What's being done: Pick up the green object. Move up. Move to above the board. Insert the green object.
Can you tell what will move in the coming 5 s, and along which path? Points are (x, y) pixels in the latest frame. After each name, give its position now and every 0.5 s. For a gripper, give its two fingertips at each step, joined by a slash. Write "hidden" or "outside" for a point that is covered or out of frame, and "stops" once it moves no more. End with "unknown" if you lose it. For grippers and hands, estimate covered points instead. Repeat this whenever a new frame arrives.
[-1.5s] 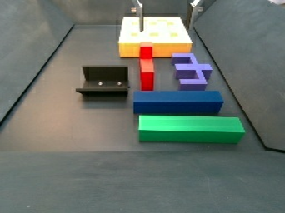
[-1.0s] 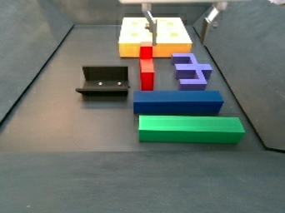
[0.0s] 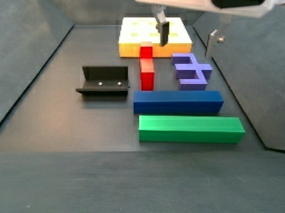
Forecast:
gripper: (163, 43)/(205, 54) (170, 65)/(207, 84) (171, 76)/(194, 101) (172, 87)/(185, 115) (176, 102)/(186, 133) (178, 106)/(187, 136) (181, 112)/(190, 143) (181, 112)/(189, 143) (183, 120)/(187, 134) (182, 120)/(186, 134) (179, 122)/(183, 137)

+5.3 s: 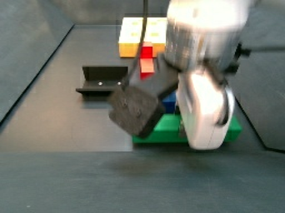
green rectangular bar: (186, 128) (196, 94) (218, 2) hidden hidden hidden hidden hidden hidden hidden hidden
gripper: (179, 117)/(182, 131) (188, 82)/(194, 96) outside outside outside outside outside outside outside outside (154, 0)/outside

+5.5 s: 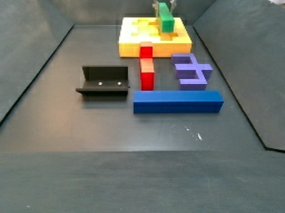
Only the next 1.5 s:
green rectangular bar: (166, 17) (165, 21) (165, 24) (165, 26)
gripper: (158, 15)/(168, 14) (159, 22)/(169, 22) stops

